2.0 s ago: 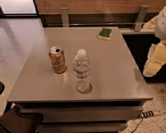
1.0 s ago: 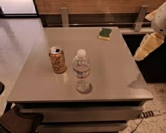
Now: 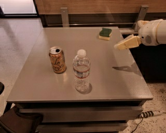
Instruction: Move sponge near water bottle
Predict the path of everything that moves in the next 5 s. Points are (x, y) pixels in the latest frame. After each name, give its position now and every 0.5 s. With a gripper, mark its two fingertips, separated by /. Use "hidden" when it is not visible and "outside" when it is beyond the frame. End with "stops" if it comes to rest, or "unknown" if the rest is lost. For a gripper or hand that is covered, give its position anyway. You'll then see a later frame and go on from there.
green and yellow sponge: (105, 34) (105, 34) (105, 34) (105, 34) (105, 34) (105, 34) (105, 34) (105, 34) (105, 34) (104, 34) (102, 34)
robot gripper: (115, 47)/(138, 22) (114, 44)/(139, 21) (111, 42)/(136, 22) (107, 40)/(132, 24) (103, 39)/(127, 25) (103, 40)/(124, 28) (103, 41)/(121, 30) (103, 40)/(120, 28) (102, 40)/(119, 28) (102, 41)/(115, 31) (102, 38)/(107, 34)

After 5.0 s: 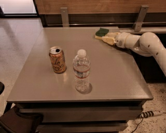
green and yellow sponge: (102, 34) (101, 33) (100, 33) (101, 30) (104, 24) (110, 22) (117, 22) (125, 22) (134, 22) (133, 22) (137, 24)
robot gripper: (102, 38)/(107, 34) (104, 37)/(106, 34) (103, 37)/(105, 35) (104, 33)/(107, 30) (107, 27)/(109, 24) (113, 25)/(115, 23) (120, 25)/(123, 22) (128, 26)/(131, 22) (137, 26)/(141, 23) (137, 27)/(141, 23) (142, 29)/(146, 25)

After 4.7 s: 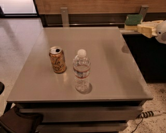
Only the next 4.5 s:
green and yellow sponge: (134, 23) (139, 25) (139, 32) (138, 41) (136, 50) (129, 57) (122, 64) (117, 71) (116, 77) (116, 81)
robot gripper: (138, 27)/(141, 23) (144, 31)/(148, 27) (146, 39)/(149, 35) (144, 49)/(148, 45) (143, 59)/(147, 55) (136, 66)/(140, 62) (130, 73)/(133, 68) (124, 79)/(129, 72) (120, 82)/(130, 70) (117, 84)/(131, 68)

